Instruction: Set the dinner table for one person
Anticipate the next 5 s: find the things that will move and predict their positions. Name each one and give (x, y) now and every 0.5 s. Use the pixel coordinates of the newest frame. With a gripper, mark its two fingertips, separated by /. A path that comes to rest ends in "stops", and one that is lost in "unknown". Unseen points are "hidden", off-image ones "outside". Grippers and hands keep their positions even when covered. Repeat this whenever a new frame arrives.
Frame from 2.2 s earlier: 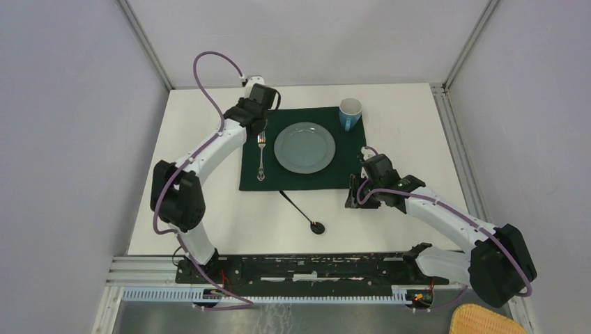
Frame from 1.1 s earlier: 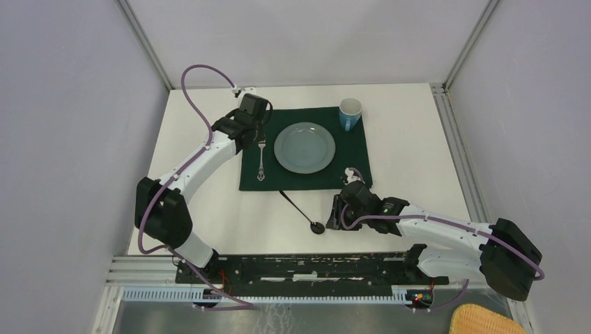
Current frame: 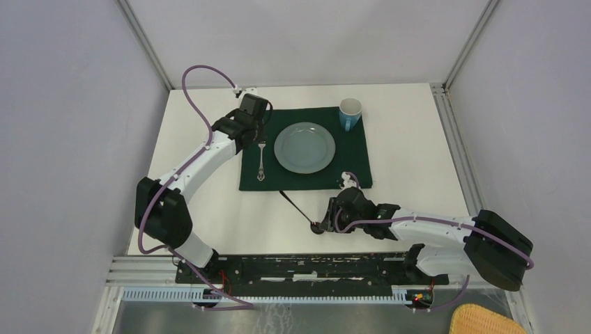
black spoon: (303, 213) (303, 213) (303, 213) (305, 214) (315, 216) (331, 221) (335, 222) (327, 223) (322, 221) stops
robot's right gripper: (320, 227)/(328, 227) (320, 228)/(325, 228) (323, 228)/(323, 228) (327, 228)/(327, 228) (340, 221)/(340, 221) (363, 226)/(363, 226) (360, 224)/(360, 224) (353, 234)/(353, 234) (348, 232)/(350, 232) (344, 218)/(344, 218) (334, 226)/(334, 226)

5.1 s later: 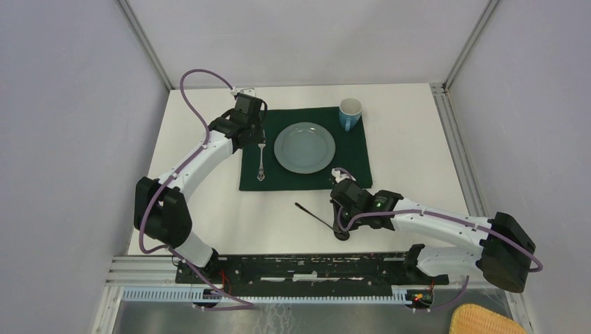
black spoon: (322, 221) (322, 221) (322, 221) (322, 221) (323, 221) (323, 218) (323, 213) (323, 206) (325, 205) stops
robot's right gripper: (334, 228)/(334, 228) (328, 233)/(328, 233) (329, 238)/(329, 238) (333, 236)/(333, 236) (337, 234)/(337, 234) (341, 229)/(341, 229) (345, 221)/(345, 221) (342, 209)/(342, 209) (345, 207)/(345, 207) (342, 197)/(342, 197) (344, 191)/(344, 191)

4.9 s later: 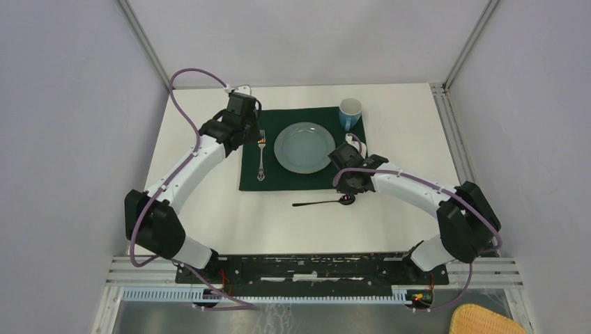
robot's left gripper: (252, 135)/(258, 134) (267, 147)/(267, 147) (283, 196)/(283, 196) (289, 201)/(289, 201) (294, 198)/(294, 198) (295, 199)/(295, 199) (297, 200)/(297, 200) (296, 203)/(296, 203) (293, 207)/(293, 207) (299, 202)/(299, 202) (298, 195)/(298, 195)
robot's right gripper: (344, 190)/(344, 190) (347, 199)/(347, 199) (343, 204)/(343, 204) (340, 207)/(340, 207) (342, 212)/(342, 212) (341, 213)/(341, 213) (338, 209)/(338, 209) (331, 202)/(331, 202) (331, 202)/(331, 202) (342, 211)/(342, 211) (342, 211)/(342, 211)

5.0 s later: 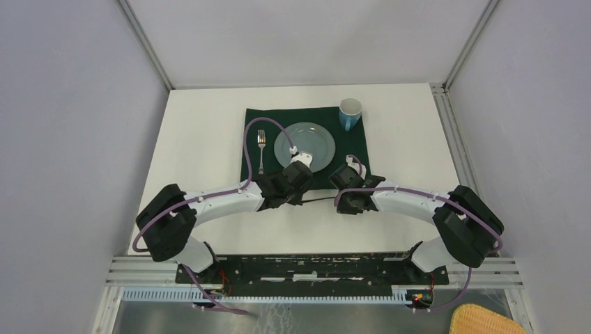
robot's left gripper: (298, 195)/(298, 195) (299, 199)/(299, 199) (304, 199)/(304, 199) (303, 212)/(303, 212) (304, 209)/(304, 209) (303, 198)/(303, 198) (301, 191)/(301, 191) (303, 196)/(303, 196) (303, 200)/(303, 200) (300, 208)/(300, 208) (302, 214)/(302, 214)

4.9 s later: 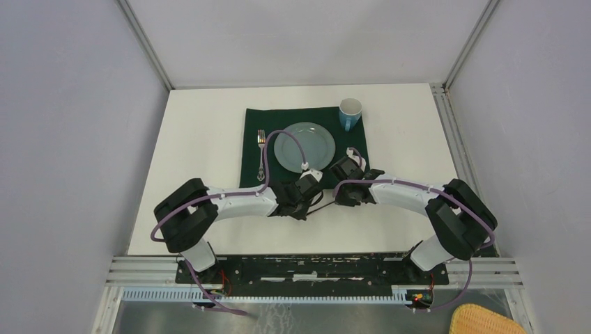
black spoon: (324, 206) (328, 210) (329, 211) (330, 211) (330, 211) (330, 211) (330, 211) (332, 213) stops
robot's left gripper: (302, 213)/(302, 213) (313, 222)/(313, 222) (317, 228)/(317, 228) (313, 213)/(313, 213) (306, 209)/(306, 209) (310, 214)/(310, 214) (312, 218)/(312, 218) (320, 218)/(320, 218) (325, 226)/(325, 226) stops
robot's right gripper: (339, 202)/(339, 202) (342, 205)/(342, 205) (343, 206)/(343, 206) (345, 207)/(345, 207) (349, 210)/(349, 210) (347, 209)/(347, 209) (346, 207)/(346, 207) (346, 207)/(346, 207) (342, 204)/(342, 204) stops

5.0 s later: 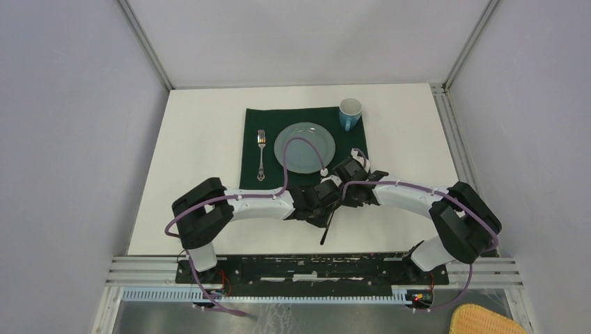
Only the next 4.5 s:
robot's left gripper: (325, 223)/(325, 223) (312, 195)/(312, 195) (288, 172)/(288, 172) (287, 175)/(287, 175) (287, 179)/(287, 179) (286, 182)/(286, 182) (286, 184)/(286, 184) stops
robot's right gripper: (341, 203)/(341, 203) (349, 206)/(349, 206) (337, 209)/(339, 210) (320, 213)/(322, 214) (326, 212)/(330, 213) (331, 214)/(335, 216) (330, 216)/(334, 218) (329, 216)/(333, 218) (333, 218)/(334, 218) (334, 219)/(334, 219)

